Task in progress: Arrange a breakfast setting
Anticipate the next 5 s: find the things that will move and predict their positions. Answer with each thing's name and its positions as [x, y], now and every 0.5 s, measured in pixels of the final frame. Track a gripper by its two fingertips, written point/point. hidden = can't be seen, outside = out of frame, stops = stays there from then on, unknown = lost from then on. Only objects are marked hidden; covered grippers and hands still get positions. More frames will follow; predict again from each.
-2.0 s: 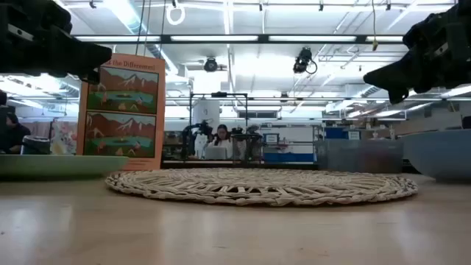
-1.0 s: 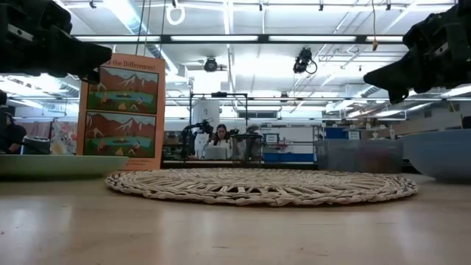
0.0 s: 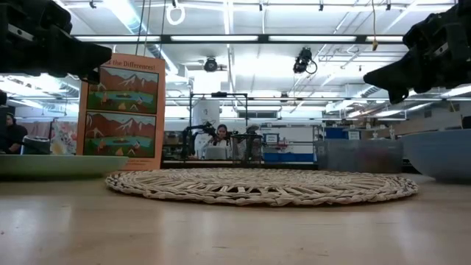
robot's left gripper: [113, 56]/[111, 55] [113, 53]/[111, 52] [113, 44]/[111, 42] [116, 17]/[114, 14] [145, 1]/outside outside outside outside outside outside outside
robot's right gripper: [362, 80]/[361, 81] [362, 80]/[361, 81] [362, 80]/[361, 81] [362, 80]/[361, 81] [362, 80]/[361, 81] [362, 79]/[361, 81] [360, 51]/[359, 54] [357, 16]/[356, 19] [355, 1]/[356, 4] [392, 67]/[394, 69] [406, 124]/[422, 127]

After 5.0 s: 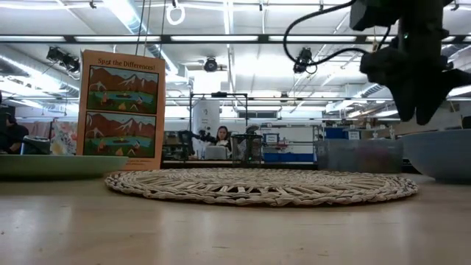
blue bowl: [458, 155] [457, 155] [429, 140] [305, 78] [264, 131] [260, 147] stops
robot's left gripper: outside outside outside outside outside outside outside outside [123, 106]/[128, 97] [95, 161]/[106, 159] [91, 172]/[95, 172]
robot's right gripper: [405, 125]/[422, 128] [412, 157]/[426, 155] [421, 142]/[422, 142] [307, 59]/[307, 59] [284, 133]/[284, 133] [282, 151]/[282, 151] [288, 148]/[280, 146] [258, 14]/[254, 20] outside outside outside

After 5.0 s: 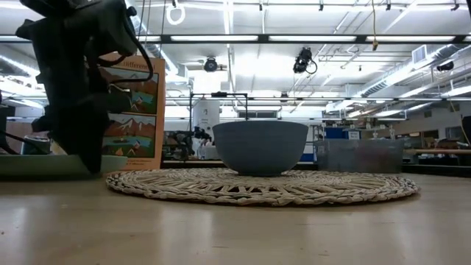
blue bowl: [260, 147] [260, 147] [263, 146] [272, 143] [266, 149] [266, 149] [272, 148] [280, 147] stops
green plate: [50, 166] [90, 129] [119, 98] [162, 106] [145, 100] [142, 89] [173, 104] [194, 133] [190, 148] [186, 163] [186, 163]
robot's left gripper: [91, 173]/[95, 173] [104, 94]/[103, 93] [51, 76]/[47, 75] [91, 91]/[87, 91] [78, 77]/[74, 76] [80, 37]/[76, 36] [118, 99]/[115, 99] [144, 124]/[139, 124] [122, 125]/[100, 125] [123, 18]/[109, 3] outside
robot's right gripper: outside outside outside outside outside outside outside outside [365, 10]/[353, 21] [287, 91]/[286, 93] [298, 131]/[294, 133]

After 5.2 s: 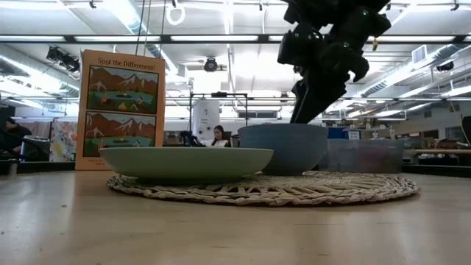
robot's right gripper: [295, 128]/[290, 131] [283, 125]/[280, 125] [273, 134]/[271, 134] [276, 135]/[271, 138] [269, 75]/[271, 82] [317, 67]/[330, 75] [329, 110]/[351, 111] [339, 132]/[360, 126] [340, 98]/[360, 98] outside/[423, 9] outside

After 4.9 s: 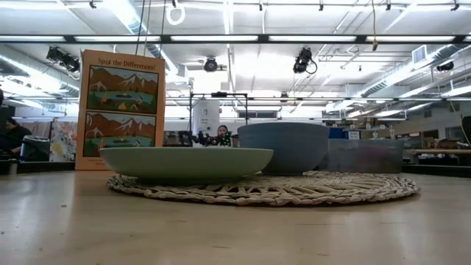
pink translucent cup: hidden hidden hidden hidden [391, 80] [337, 96] [299, 115] [296, 130] [295, 136] stops
robot's left gripper: outside outside outside outside outside outside [178, 10]/outside [177, 13]/[181, 3] [177, 13]/[181, 3] [178, 11]/[182, 1] [182, 3]/outside
robot's right gripper: outside outside outside outside outside [335, 74]/[335, 74] [311, 113]/[311, 114] [304, 117]/[304, 117] [302, 117]/[299, 117] [304, 110]/[299, 110] [294, 72]/[296, 74]

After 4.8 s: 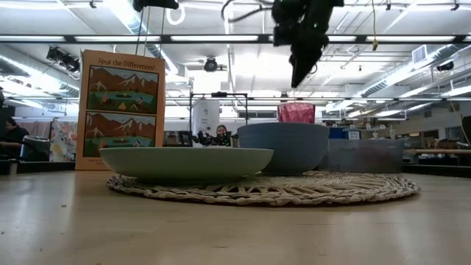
red apple: [368, 159] [368, 159] [368, 159] [367, 159] [364, 159] [361, 160] [358, 160] [358, 160] [356, 159] [351, 148] [339, 106]
robot's left gripper: [180, 7]/outside outside outside outside outside outside outside outside outside outside outside
robot's right gripper: [294, 87]/[292, 89] [321, 95]/[328, 96] [337, 140]/[345, 139] [349, 154]/[356, 151] [350, 155]/[356, 153] [349, 152]/[355, 151] [353, 157]/[359, 156] [353, 159]/[358, 157] [357, 158]/[358, 158] [350, 147]/[350, 147] [334, 100]/[335, 100]

